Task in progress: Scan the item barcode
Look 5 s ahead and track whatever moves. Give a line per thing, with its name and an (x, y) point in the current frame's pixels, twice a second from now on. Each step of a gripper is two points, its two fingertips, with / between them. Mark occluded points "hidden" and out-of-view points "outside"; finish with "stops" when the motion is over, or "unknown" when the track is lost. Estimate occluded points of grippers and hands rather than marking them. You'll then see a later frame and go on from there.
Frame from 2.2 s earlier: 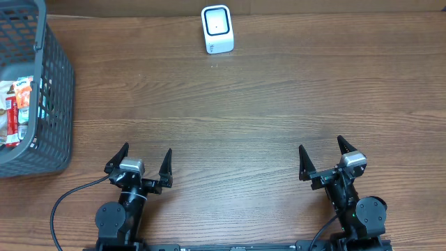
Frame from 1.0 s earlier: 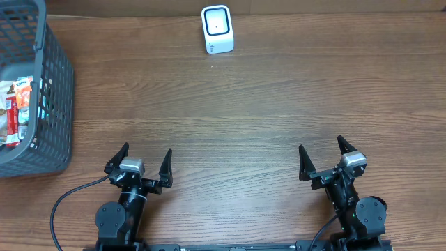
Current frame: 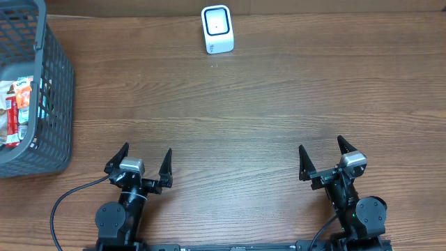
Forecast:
robot's left gripper: (132, 145)/(168, 151) (132, 145)/(168, 151) (132, 145)/(168, 151) (132, 145)/(168, 151) (132, 145)/(168, 151) (132, 145)/(168, 151) (130, 144)/(169, 154) (84, 167)/(142, 185) outside/(58, 196) outside outside/(9, 22)

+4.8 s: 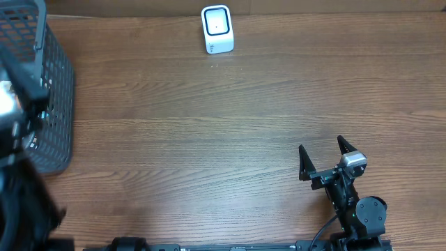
robot's left gripper: outside outside/(30, 15) outside outside outside outside/(6, 87) (8, 93)/(42, 81) (26, 102)/(57, 91) (38, 102)/(54, 97) (15, 88)/(34, 82) outside

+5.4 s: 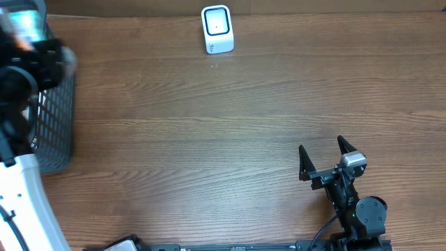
teal and orange snack packet: (22, 42) (145, 66) (208, 101) (231, 118) (241, 124) (241, 124) (241, 125) (241, 126) (244, 128) (251, 131) (261, 134)
small round grey container: (60, 63) (160, 86) (208, 119) (227, 134) (236, 141) (237, 141) (236, 141) (236, 141) (239, 142) (247, 145) (257, 149)
robot's left gripper: (36, 54)/(59, 47) (149, 71)/(171, 70) (204, 107)/(222, 109) (226, 120)/(243, 124) (232, 126)/(248, 130) (233, 126)/(249, 129) (230, 124)/(254, 130) (229, 118)/(260, 125) (230, 126)/(258, 133) (239, 133)/(261, 137) (253, 138)/(284, 145)

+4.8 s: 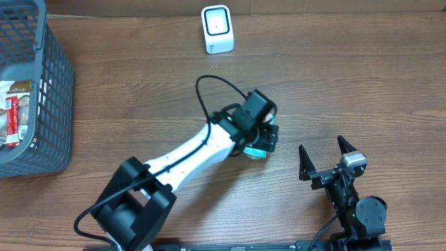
cream and brown pouch: (19, 113) (19, 113) (19, 113) (19, 113) (19, 113) (19, 113) (19, 115) (16, 107) (33, 92) (93, 99) (154, 106)
red stick packet: (12, 121) (12, 121) (12, 121) (12, 121) (12, 121) (12, 121) (14, 122) (11, 117) (29, 107) (89, 114) (149, 120)
robot's left gripper: (252, 135)/(276, 140) (250, 127)/(283, 134) (185, 55)/(224, 62) (11, 38)/(60, 28) outside outside/(27, 106) (16, 127)/(38, 119) (24, 119)/(25, 119) outside (67, 61)/(67, 61) (156, 100)/(157, 100)

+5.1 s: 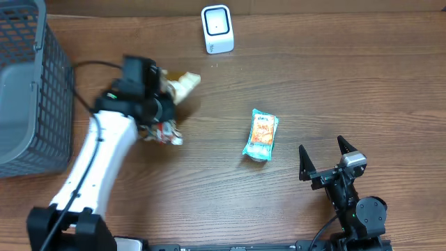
cream and brown pouch: (166, 107) (181, 127) (178, 132) stops
red stick packet: (161, 121) (178, 139) stops
robot's left gripper: (166, 110)/(167, 109) (175, 133)/(191, 130) (169, 133)/(197, 129) (151, 106)/(184, 97) (128, 97)/(162, 84) stops
robot's right gripper: (304, 148)/(340, 139) (304, 148)/(340, 139) (304, 148)/(340, 139) (304, 148)/(340, 139) (304, 148)/(340, 139) (304, 148)/(340, 139) (304, 148)/(340, 139) (304, 148)/(340, 139) (304, 148)/(340, 138) (303, 146)/(339, 134) (313, 144)/(350, 135)

